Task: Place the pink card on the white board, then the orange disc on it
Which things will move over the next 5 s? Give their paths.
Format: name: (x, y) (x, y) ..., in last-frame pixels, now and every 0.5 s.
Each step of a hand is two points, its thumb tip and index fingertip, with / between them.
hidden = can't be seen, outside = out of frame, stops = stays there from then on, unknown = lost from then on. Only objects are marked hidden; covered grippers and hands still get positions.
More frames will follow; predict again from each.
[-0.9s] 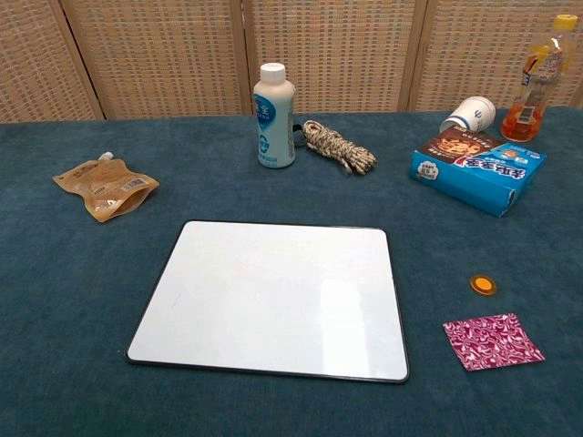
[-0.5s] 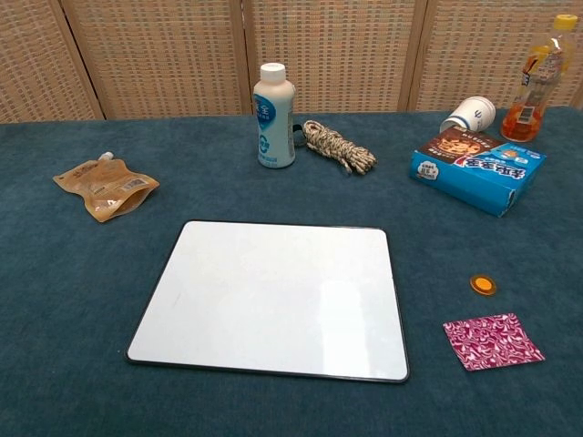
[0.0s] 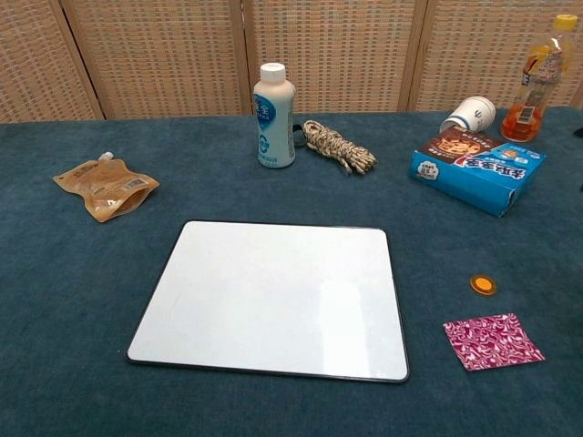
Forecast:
pink patterned card: (493, 341) (493, 341) (493, 341) (493, 345) (491, 348) (433, 287) (346, 267) (324, 278) stops
right robot hand: (581, 264)/(581, 189) (575, 357)/(490, 283) (554, 369)/(479, 301) (535, 372)/(480, 316) (525, 370)/(478, 322) (465, 308)/(444, 269) (371, 287)/(357, 253) (361, 278)/(312, 190) (456, 261)/(435, 229) (480, 283)/(462, 259) (486, 294)/(466, 270)

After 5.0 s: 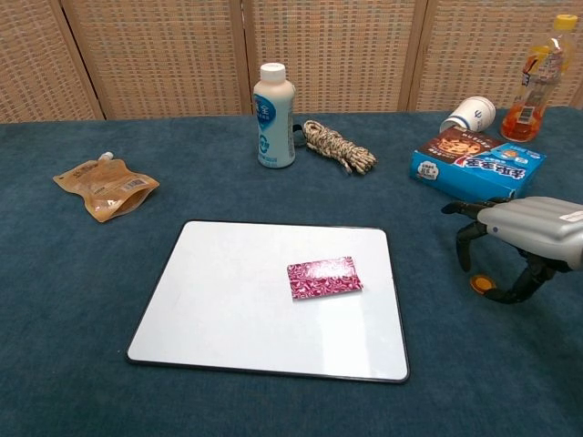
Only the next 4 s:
orange disc: (483, 285) (483, 285) (481, 283) (480, 286) (468, 273) (418, 251) (339, 268) (322, 276) (322, 279)
right robot hand: (486, 294)/(466, 270) (486, 296)/(468, 273) (484, 296)/(470, 276) (485, 299)/(473, 277) (474, 287)/(462, 264) (423, 265)/(412, 242) (345, 282)/(335, 259) (332, 285)/(315, 256) (336, 272)/(311, 229)

